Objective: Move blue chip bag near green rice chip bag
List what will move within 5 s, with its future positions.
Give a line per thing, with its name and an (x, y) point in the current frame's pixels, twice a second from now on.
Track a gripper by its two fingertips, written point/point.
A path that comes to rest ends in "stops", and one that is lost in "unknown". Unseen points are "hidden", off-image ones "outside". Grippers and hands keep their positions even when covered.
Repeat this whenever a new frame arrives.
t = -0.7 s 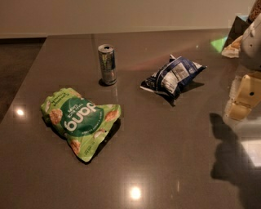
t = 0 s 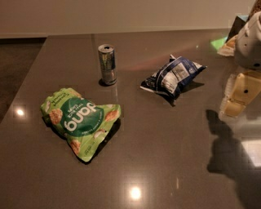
blue chip bag: (173, 78) (173, 78) (173, 78) (173, 78) (173, 78) (173, 78) (170, 80) (163, 80) (151, 82) (137, 86) (128, 96)
robot gripper: (218, 53)/(223, 118) (201, 51)/(209, 110) (191, 51)/(199, 101) (191, 47)/(196, 92) (189, 51)/(192, 87) (185, 58)/(188, 83) (184, 67)/(185, 78) (176, 66)/(177, 74) (167, 67)/(167, 75) (156, 72)/(156, 79) (148, 81)/(149, 88)

